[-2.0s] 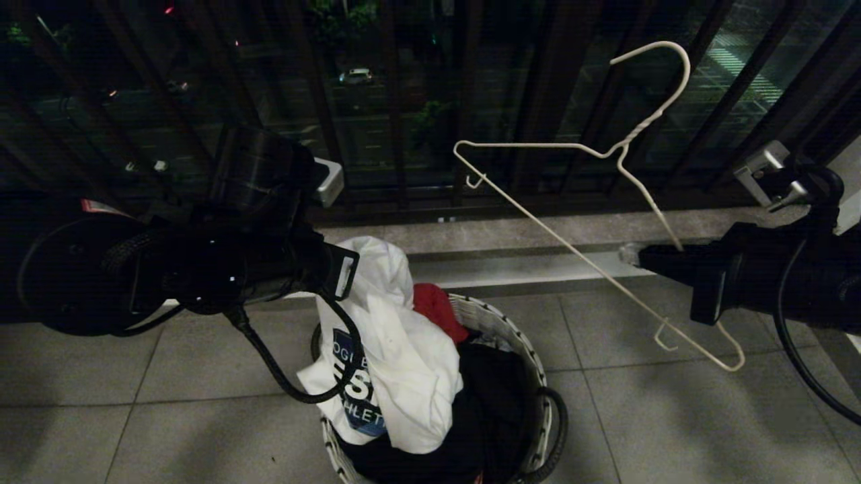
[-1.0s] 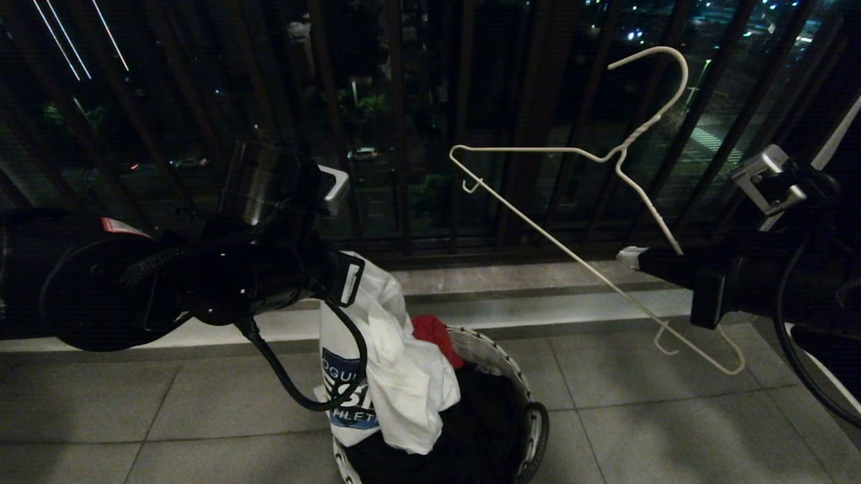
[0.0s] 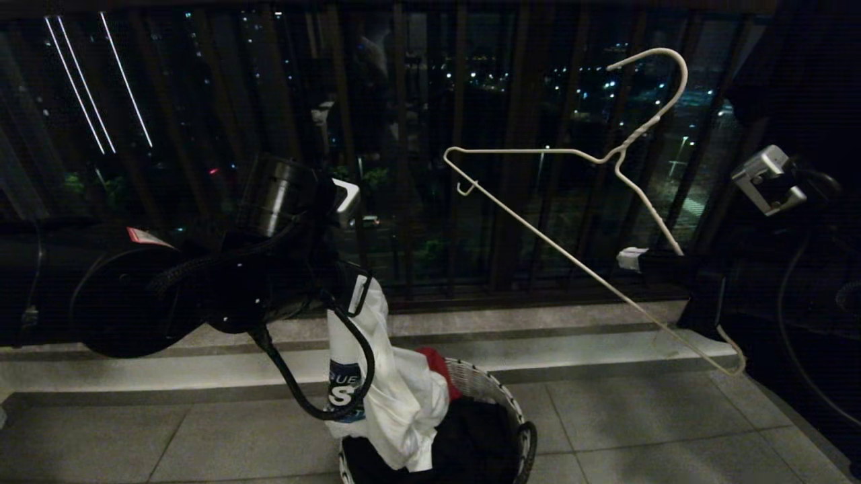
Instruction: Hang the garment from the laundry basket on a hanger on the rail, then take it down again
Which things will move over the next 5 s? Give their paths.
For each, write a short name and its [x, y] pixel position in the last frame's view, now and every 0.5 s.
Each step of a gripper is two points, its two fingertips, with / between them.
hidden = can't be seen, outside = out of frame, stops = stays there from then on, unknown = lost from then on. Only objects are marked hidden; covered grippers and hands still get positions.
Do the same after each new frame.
white wire hanger: [605, 212] [604, 212] [606, 232] [585, 280] [553, 316] [532, 303] [522, 294] [515, 293] [517, 285] [519, 283] [515, 292]
robot's left gripper: [348, 269]/[351, 270] [350, 262]/[353, 263] [343, 225]/[346, 225] [336, 216]/[339, 216] [340, 220]/[343, 220] [340, 218]/[343, 218] [339, 218]/[342, 218] [353, 230]/[356, 230] [352, 237]/[355, 237] [337, 235]/[340, 235] [365, 247]/[368, 247]
robot's right gripper: [623, 261]/[624, 260] [622, 262]/[624, 260] [628, 270]/[630, 269] [623, 344]/[624, 341] [591, 379]/[591, 376] [562, 360]/[563, 358] [549, 342]/[551, 340] [543, 337]/[545, 335] [546, 325]/[548, 323] [552, 319]/[554, 318] [546, 334]/[547, 332]

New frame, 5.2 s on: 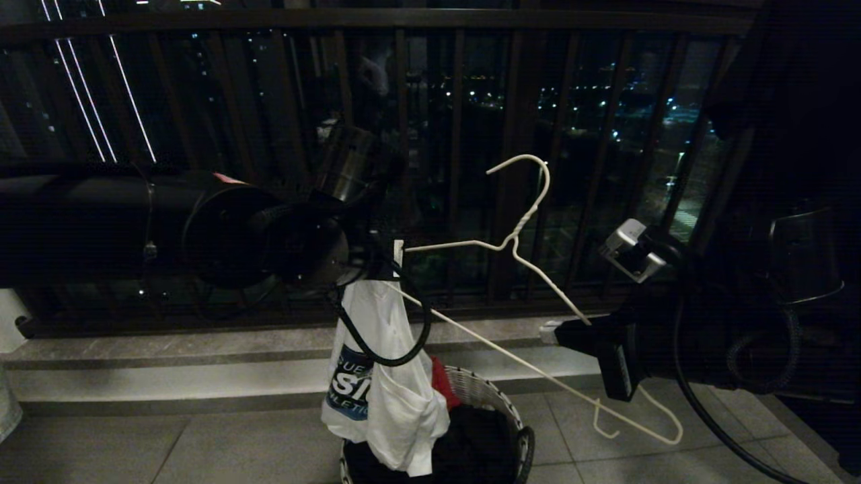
white printed T-shirt: [385, 371] [387, 367] [390, 363] [391, 358] [389, 346] [388, 340] [390, 343] [396, 337] [400, 328] [403, 319] [395, 319]
white wire hanger: [513, 297] [506, 288] [500, 278] [491, 267] [470, 252] [455, 243] [452, 245] [457, 237] [460, 228] stops
robot's left gripper: [372, 252]/[375, 252] [409, 270]/[412, 271] [417, 280]/[420, 280] [418, 233]/[421, 234] [433, 219]/[436, 220] [450, 241]/[453, 242] [469, 235]/[472, 237] [456, 239]/[463, 241] [426, 234]/[479, 254] [368, 230]/[436, 260] [305, 188]/[327, 199]
robot's right gripper: [545, 336]/[547, 334] [543, 338]/[545, 336] [536, 347]/[537, 344] [519, 306]/[520, 304] [489, 284]/[491, 282] [483, 283]/[485, 281] [480, 286]/[482, 284] [483, 275]/[485, 274] [486, 272]/[488, 270] [494, 263]/[496, 262] [493, 265]/[494, 263]

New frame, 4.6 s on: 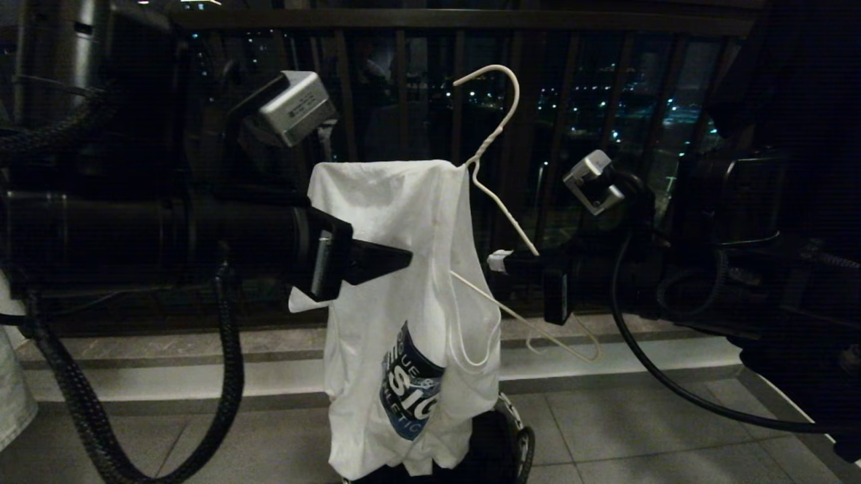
white printed T-shirt: [402, 319] [393, 319] [382, 317] [359, 333] [331, 361] [318, 373] stops
white wire hanger: [463, 222] [456, 225] [446, 220] [428, 240] [406, 274] [393, 285] [394, 281] [393, 276] [394, 278] stops
robot's left gripper: [348, 222]/[411, 250] [310, 185]/[313, 187] [295, 186]/[297, 188] [267, 206]/[268, 208] [270, 238]/[271, 241] [283, 207]/[296, 249] [315, 214]/[334, 268] [345, 239]/[361, 296] [350, 252]/[366, 311] [353, 262]/[362, 302] [356, 284]/[357, 289]
robot's right gripper: [494, 263]/[496, 261] [491, 267]/[493, 265] [492, 276]/[493, 274] [483, 293]/[483, 291] [470, 339]/[470, 336] [467, 350]/[466, 346] [469, 347]/[468, 344] [469, 345]/[469, 341] [469, 343]/[469, 340] stops

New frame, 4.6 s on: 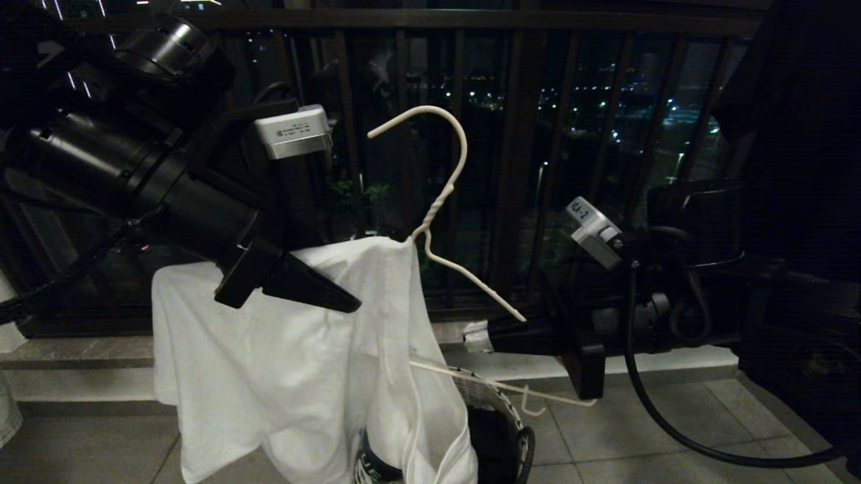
white printed T-shirt: [320, 374] [315, 376] [309, 378] [305, 378] [300, 373] [288, 363] [301, 354] [322, 356] [332, 356] stops
white wire hanger: [396, 282] [394, 285] [391, 288] [389, 287] [383, 276] [374, 257] [380, 236] [396, 235] [402, 237] [402, 233] [400, 230]
robot's left gripper: [353, 268]/[360, 301] [357, 284]/[358, 289] [357, 281]/[358, 286] [358, 280]/[358, 285] [355, 272]/[355, 277] [346, 264]/[347, 269] [352, 243]/[354, 247] [360, 249]/[360, 252] [367, 249]/[367, 252] [367, 243]/[368, 246] [364, 238]/[365, 241]
robot's right gripper: [468, 342]/[468, 338] [472, 336]/[471, 333] [473, 330]/[473, 327] [474, 350]/[471, 304] [500, 302]/[501, 254] [583, 203]/[585, 188] [637, 230]/[637, 230] [607, 283]/[608, 283] [550, 339]/[551, 339] [492, 366]/[516, 370] [453, 362]/[504, 368]

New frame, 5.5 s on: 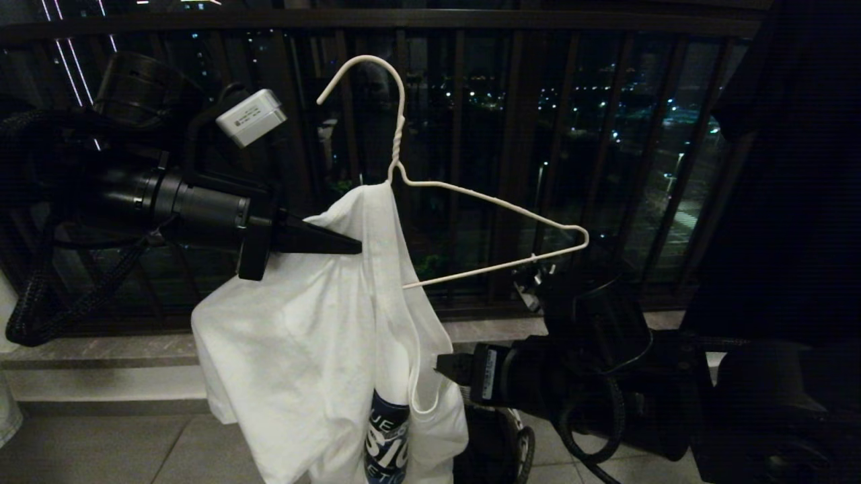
white printed T-shirt: [331, 350] [326, 347] [323, 348] [320, 347] [318, 343] [320, 340] [327, 340] [337, 337] [346, 337] [359, 339] [373, 340]
white wire hanger: [393, 229] [383, 226] [368, 223] [350, 212] [346, 214] [344, 219] [350, 226] [354, 232] [361, 235] [368, 239] [376, 242]
robot's left gripper: [359, 237]/[360, 240] [350, 232]/[351, 235] [335, 237]/[336, 240] [321, 235]/[321, 239] [318, 235]/[318, 239] [319, 240]/[319, 244] [323, 245]/[323, 249] [331, 248]/[331, 251] [338, 249]/[339, 252] [343, 251]/[344, 254] [355, 267]/[356, 269]
robot's right gripper: [434, 367]/[496, 373] [440, 379]/[485, 382] [488, 357]/[490, 357] [511, 322]/[512, 322] [533, 288]/[534, 289] [543, 265]/[544, 265] [552, 243]/[553, 244] [558, 218]/[559, 219] [553, 197]/[554, 197] [531, 194]/[532, 194] [511, 177]/[512, 177]

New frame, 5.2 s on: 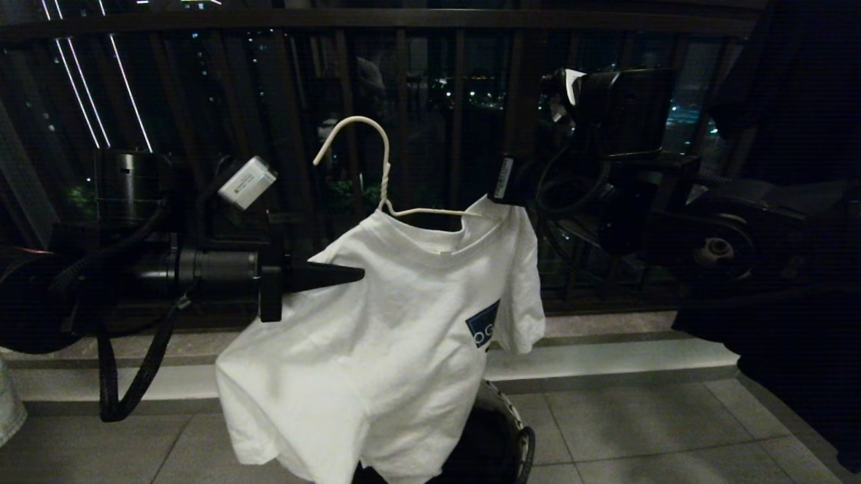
white printed T-shirt: [378, 340] [398, 336] [409, 330] [410, 325] [417, 325] [425, 325] [430, 326] [429, 313] [425, 313] [424, 318] [425, 325]
white wire hanger: [379, 243] [393, 236] [402, 236] [401, 234] [405, 234] [411, 235] [417, 241] [412, 232] [408, 232] [413, 240] [420, 249]
robot's left gripper: [359, 266]/[360, 268] [370, 253]/[372, 256] [374, 247]/[377, 249] [368, 244]/[371, 246] [371, 248]/[374, 250] [381, 240]/[384, 242] [386, 246]/[389, 249] [380, 239]/[384, 241] [374, 237]/[378, 239] [376, 237]/[380, 240] [388, 249]/[391, 251]
robot's right gripper: [503, 173]/[504, 173] [492, 179]/[493, 179] [501, 154]/[502, 154] [524, 145]/[526, 145] [514, 151]/[515, 151] [477, 170]/[478, 170] [468, 155]/[469, 156] [535, 137]/[536, 137] [547, 147]/[548, 148] [528, 175]/[529, 176] [500, 171]/[501, 172]

